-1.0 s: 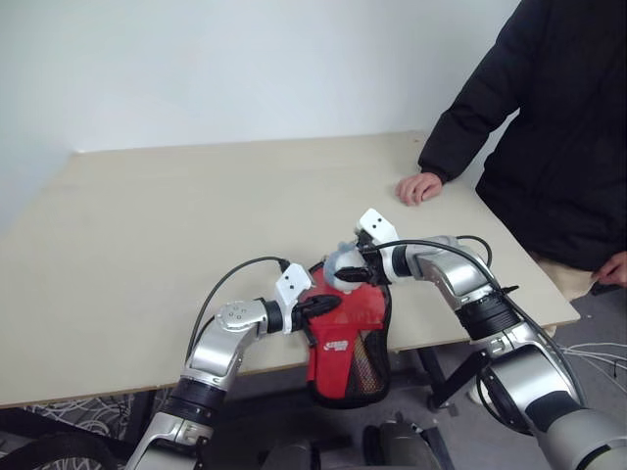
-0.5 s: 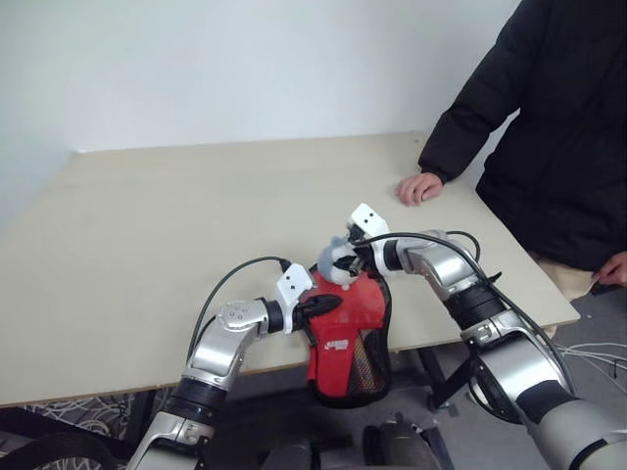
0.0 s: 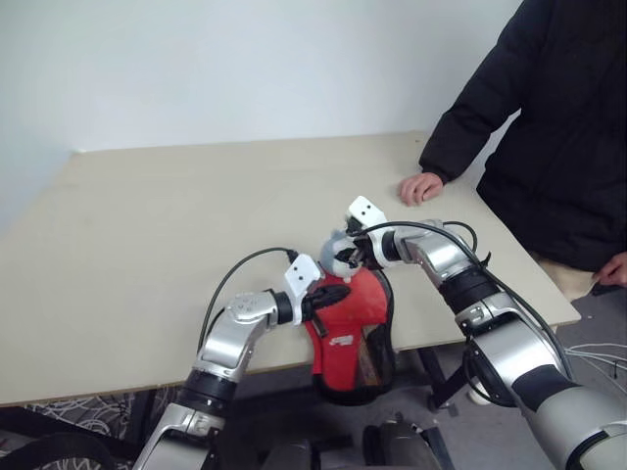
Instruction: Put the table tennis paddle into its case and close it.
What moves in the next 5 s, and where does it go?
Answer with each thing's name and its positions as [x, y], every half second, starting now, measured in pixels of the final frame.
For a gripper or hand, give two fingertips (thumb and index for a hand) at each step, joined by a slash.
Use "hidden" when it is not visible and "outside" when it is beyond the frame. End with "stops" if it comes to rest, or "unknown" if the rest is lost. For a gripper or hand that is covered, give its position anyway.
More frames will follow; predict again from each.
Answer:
blue and white plush keychain: [340, 255] [338, 249] [335, 247] [341, 243] [346, 242] [354, 240] [364, 239] [378, 240] [392, 241] [404, 246] [412, 256]
left gripper: [351, 290]/[345, 287] [362, 277]/[356, 274] [355, 289]/[349, 286] stops
right gripper: [334, 257]/[336, 246] [333, 252]/[334, 241] [328, 247]/[332, 237] [334, 242]/[337, 233] [340, 241]/[342, 232] [348, 240]/[351, 231] [360, 239]/[361, 229] [374, 239]/[373, 229] [388, 242]/[387, 231] [399, 246]/[399, 234] [408, 258]/[410, 245]
human hand on the right: [593, 278]/[600, 283] [590, 276]/[598, 280] [590, 276]/[597, 280] [588, 276]/[596, 280] [592, 277]/[599, 281] [605, 277]/[610, 282] outside outside outside [616, 302]/[622, 307] [612, 298]/[619, 304]

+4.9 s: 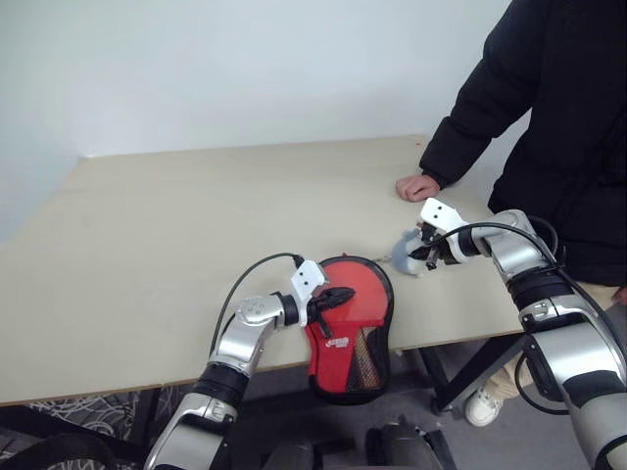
blue and white plush keychain: [411, 253] [415, 267] [416, 268] [426, 285] [435, 299] [437, 324] [444, 357] [443, 379] [442, 393] [438, 369] [355, 413]
left gripper: [356, 292]/[350, 289] [356, 294]/[350, 290] [357, 296]/[351, 292] [357, 296]/[351, 292] [357, 296]/[351, 292] [357, 296]/[351, 292] [358, 297]/[352, 293] [359, 297]/[353, 293] [359, 297]/[353, 293] [358, 297]/[352, 293] [327, 300]/[321, 296]
right gripper: [408, 255]/[409, 242] [410, 270]/[413, 256] [411, 271]/[415, 257] [423, 289]/[426, 272] [432, 305]/[435, 285] [436, 330]/[437, 308] [445, 365]/[443, 339] [447, 389]/[443, 359] [447, 403]/[444, 372] [442, 387]/[429, 339] [408, 304]/[402, 262]
human hand on the right: [612, 299]/[619, 305] [610, 297]/[618, 303] [609, 296]/[617, 302] [609, 294]/[617, 301] [609, 292]/[617, 299] [611, 286]/[619, 293] [608, 289]/[617, 296] [609, 294]/[617, 300] [609, 294]/[617, 300] [607, 289]/[615, 296] [607, 285]/[615, 291]

